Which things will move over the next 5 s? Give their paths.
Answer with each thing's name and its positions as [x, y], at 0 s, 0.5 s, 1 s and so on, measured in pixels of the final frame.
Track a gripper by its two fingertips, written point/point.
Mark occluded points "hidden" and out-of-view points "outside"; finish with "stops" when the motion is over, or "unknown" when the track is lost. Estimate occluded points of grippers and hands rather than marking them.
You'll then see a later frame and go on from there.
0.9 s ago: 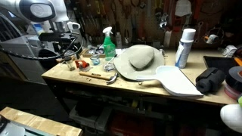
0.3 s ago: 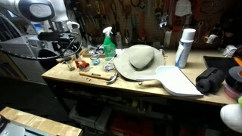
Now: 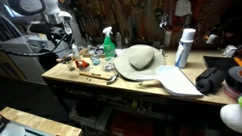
small translucent white bottle: [75, 51] [75, 51] [75, 51] [75, 51] [75, 51] [75, 51] [75, 51] [77, 50] [80, 47] [83, 44] [91, 46]
gripper: [71, 49]/[58, 47] [63, 34]/[52, 34] [61, 37]/[50, 36] [63, 40]/[52, 39] [69, 47]/[60, 47] [72, 47]/[64, 47] [76, 49]/[69, 48] [77, 49]/[71, 48] [77, 49]/[73, 48] [84, 39]/[80, 38] [91, 38]/[87, 37]

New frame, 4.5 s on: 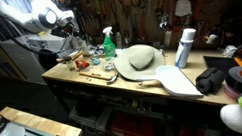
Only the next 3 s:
small translucent white bottle: [84, 44] [91, 46] [99, 48] [105, 50] [108, 54] [108, 57] [107, 59]
gripper: [84, 39]/[80, 39] [93, 38]/[88, 37] [104, 38]/[100, 39] [105, 43]/[102, 42] [108, 48]/[106, 48] [107, 52]/[106, 51] [111, 51]/[109, 49]

